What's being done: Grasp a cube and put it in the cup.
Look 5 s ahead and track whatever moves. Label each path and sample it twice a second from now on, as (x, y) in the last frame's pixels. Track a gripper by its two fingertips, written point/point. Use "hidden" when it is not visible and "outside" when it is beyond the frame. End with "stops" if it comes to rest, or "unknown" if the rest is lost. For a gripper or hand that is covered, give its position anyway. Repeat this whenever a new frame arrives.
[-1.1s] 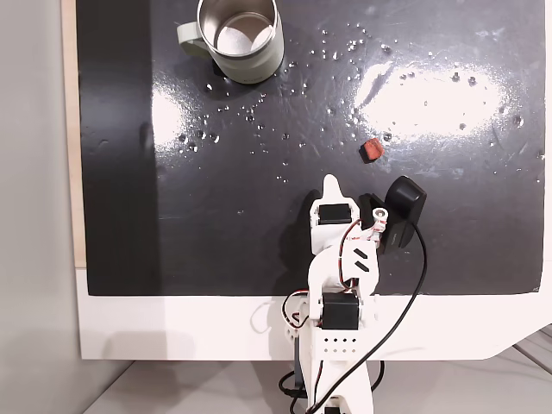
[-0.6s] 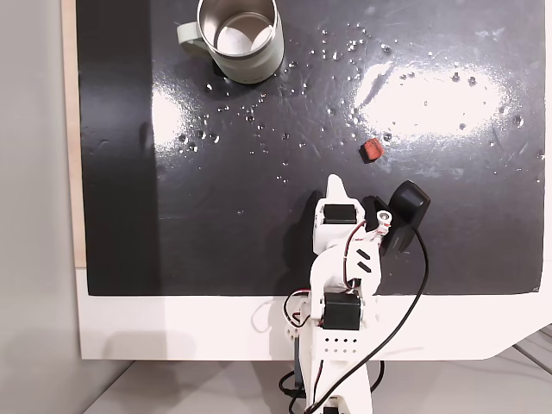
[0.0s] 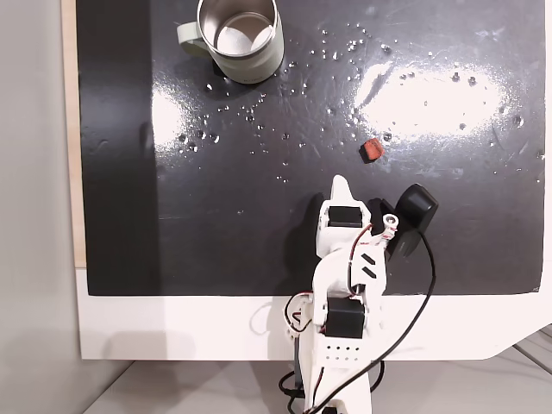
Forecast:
gripper: (343, 180)/(343, 180) (358, 162)/(358, 162) (379, 140)/(379, 140) (375, 141)/(375, 141) (372, 154)/(372, 154) (378, 156)/(384, 125) (374, 162)/(379, 128) (374, 161)/(379, 128) (370, 168)/(374, 137) (371, 166)/(374, 139) (371, 164)/(373, 149)

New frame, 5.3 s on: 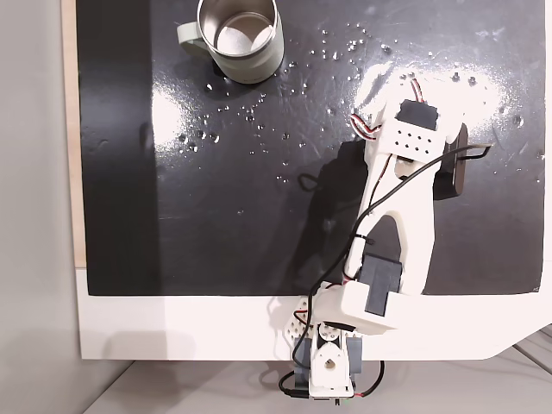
gripper: (371, 166)/(373, 150) (375, 156)/(379, 137) (403, 143)/(409, 121) (408, 136)/(416, 113) (367, 94)/(373, 70) (334, 75)/(340, 53) (306, 38)/(309, 15) (235, 33)/(230, 11) (237, 28)/(234, 7) (243, 26)/(240, 4) (243, 26)/outside

